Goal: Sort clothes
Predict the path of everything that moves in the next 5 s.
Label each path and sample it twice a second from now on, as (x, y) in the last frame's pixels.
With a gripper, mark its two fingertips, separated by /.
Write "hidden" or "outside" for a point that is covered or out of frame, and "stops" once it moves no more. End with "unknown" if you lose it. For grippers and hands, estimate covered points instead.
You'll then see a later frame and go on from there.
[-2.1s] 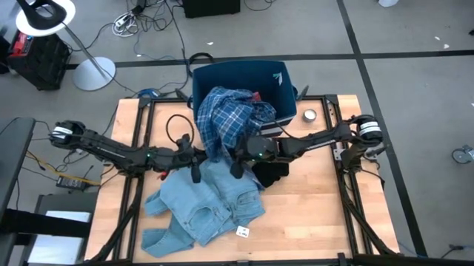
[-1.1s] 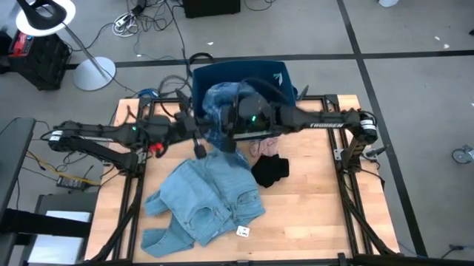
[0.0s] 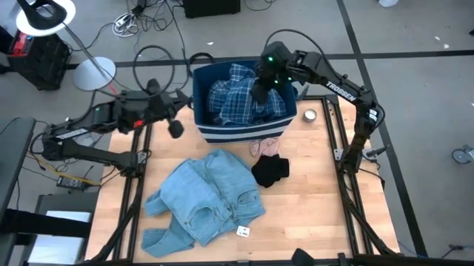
robot's left gripper: (188, 100)/(188, 100) (178, 128)/(178, 128) (187, 159)/(187, 159) (193, 171)/(193, 173) (192, 166)/(193, 172) (176, 176)/(176, 182) (162, 187)/(163, 193) (158, 194)/(159, 200) (161, 196)/(161, 202) (169, 189)/(170, 196) (166, 184)/(167, 191)
robot's right gripper: (256, 85)/(256, 85) (268, 100)/(268, 100) (278, 119)/(278, 118) (272, 150)/(272, 150) (259, 177)/(259, 177) (256, 177)/(256, 177) (251, 171)/(251, 168) (249, 169)/(250, 161) (246, 173)/(248, 164) stops

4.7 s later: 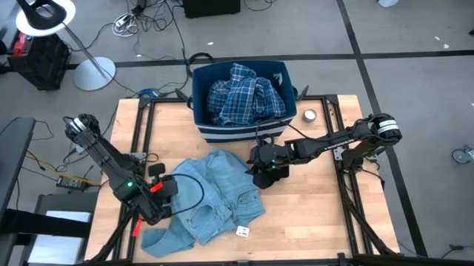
robot's left gripper: (175, 186)/(175, 192) (159, 185)/(160, 192) (164, 201)/(165, 205) (190, 189)/(191, 189) (196, 185)/(196, 185) (203, 180)/(203, 180) (213, 177)/(213, 177) (214, 175)/(214, 175) stops
robot's right gripper: (246, 173)/(247, 164) (246, 173)/(248, 164) (247, 173)/(249, 164) (246, 171)/(248, 162) (245, 173)/(246, 165) (235, 174)/(236, 166) (214, 180)/(214, 180) (215, 185)/(214, 180) (214, 185)/(212, 177) (211, 173)/(212, 166) (210, 175)/(211, 169)

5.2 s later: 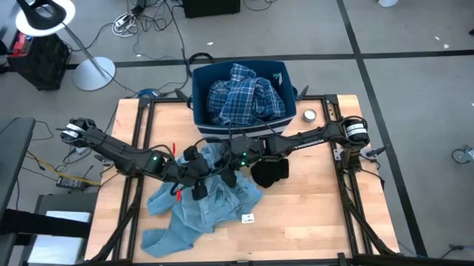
light blue jeans: (203, 197) (203, 197) (204, 193) (205, 188) (207, 180) (211, 152) (217, 122) (218, 128) (216, 136) stops
pink sock: hidden hidden hidden hidden (229, 197) (232, 195) (234, 188) stops
robot's left gripper: (214, 171)/(214, 171) (213, 171)/(213, 171) (200, 165)/(200, 165) (183, 154)/(183, 154) (180, 157)/(180, 158) stops
robot's right gripper: (212, 171)/(214, 166) (211, 167)/(211, 166) (212, 163)/(212, 163) (210, 157)/(211, 157) (210, 142)/(211, 141) (212, 99)/(212, 98) (229, 54)/(230, 54) (242, 71)/(243, 70) (251, 99)/(251, 99) (252, 96)/(256, 92) (264, 95)/(270, 88)

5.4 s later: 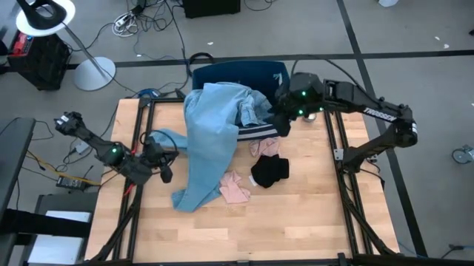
light blue jeans: (216, 136) (216, 136) (216, 136) (216, 136) (216, 136) (216, 136) (217, 135) (217, 130) (219, 121) (228, 114) (227, 118)
robot's left gripper: (179, 153)/(179, 153) (176, 147)/(176, 147) (181, 143)/(184, 146) (181, 140)/(185, 144) (183, 142)/(186, 146) (179, 142)/(182, 146) (191, 141)/(191, 141) (190, 121)/(190, 121) (211, 86)/(211, 86) (237, 49)/(237, 49) (231, 82)/(231, 82)
robot's right gripper: (264, 121)/(268, 113) (263, 141)/(266, 130) (257, 161)/(261, 150) (247, 169)/(251, 160) stops

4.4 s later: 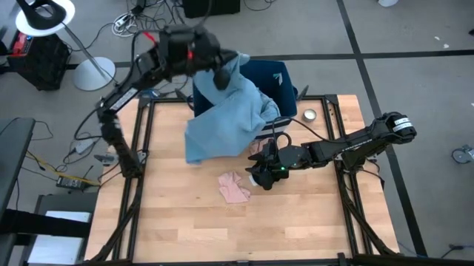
robot's left gripper: (234, 55)/(234, 55) (231, 76)/(231, 76) (236, 99)/(236, 99) (238, 102)/(239, 104) (238, 96)/(241, 100) (228, 96)/(230, 101) (199, 112)/(201, 118) (186, 131)/(188, 136) (180, 130)/(183, 135) (183, 125)/(183, 126) (188, 132)/(188, 132)
robot's right gripper: (246, 169)/(249, 159) (247, 170)/(250, 159) (247, 169)/(249, 159) (247, 169)/(249, 159) (247, 169)/(249, 159) (250, 169)/(253, 159) (252, 168)/(257, 159) (253, 167)/(258, 158) (246, 166)/(251, 158) (243, 162)/(246, 157) (244, 152)/(244, 152)

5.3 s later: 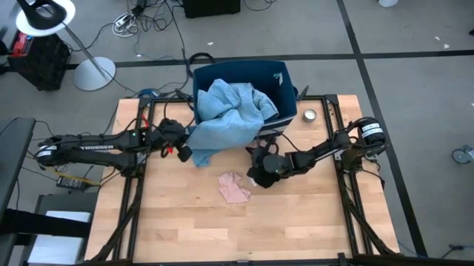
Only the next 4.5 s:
light blue jeans: (230, 120) (231, 120) (227, 124) (224, 128) (229, 118) (235, 109) (239, 102) (236, 104) (234, 105) (231, 107)
robot's left gripper: (191, 136)/(191, 136) (199, 144)/(199, 144) (205, 152)/(205, 152) (207, 135)/(207, 135) (210, 102)/(210, 102) (221, 75)/(221, 75) (214, 90)/(214, 90) (199, 118)/(199, 118) (196, 146)/(196, 146) (198, 157)/(198, 157)
robot's right gripper: (246, 148)/(246, 148) (233, 145)/(233, 145) (214, 144)/(214, 144) (206, 130)/(206, 129) (220, 89)/(220, 89) (255, 52)/(255, 52) (261, 77)/(261, 77) (259, 96)/(259, 96) (249, 102)/(249, 102) (235, 94)/(235, 94)

